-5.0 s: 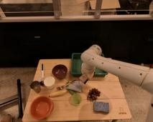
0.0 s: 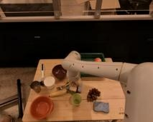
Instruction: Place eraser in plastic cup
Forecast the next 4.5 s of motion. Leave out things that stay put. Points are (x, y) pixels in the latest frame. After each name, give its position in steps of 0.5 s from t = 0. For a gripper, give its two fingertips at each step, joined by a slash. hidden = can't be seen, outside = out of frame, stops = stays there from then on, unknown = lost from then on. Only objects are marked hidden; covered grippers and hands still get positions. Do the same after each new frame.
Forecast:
whiteboard eraser: (74, 88) (74, 88) (73, 89) (75, 92) (77, 97) (78, 99) (77, 99) (76, 100) stops
robot's right gripper: (74, 84)/(73, 84) (75, 85)/(72, 84) (74, 85)/(73, 85) (74, 88)/(73, 88) (76, 93)/(75, 93) (77, 96)/(76, 96) (78, 97)/(73, 98) (83, 97)/(67, 99) (83, 96)/(66, 99) (84, 94)/(66, 96)

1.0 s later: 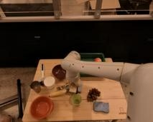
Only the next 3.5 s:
whiteboard eraser: (73, 89) (75, 92) (77, 97) (78, 99) (77, 99) (76, 100) stops
robot's right gripper: (74, 85)/(73, 85) (74, 88)/(73, 88) (76, 93)/(75, 93) (77, 96)/(76, 96) (78, 97)/(73, 98) (83, 97)/(67, 99) (83, 96)/(66, 99) (84, 94)/(66, 96)

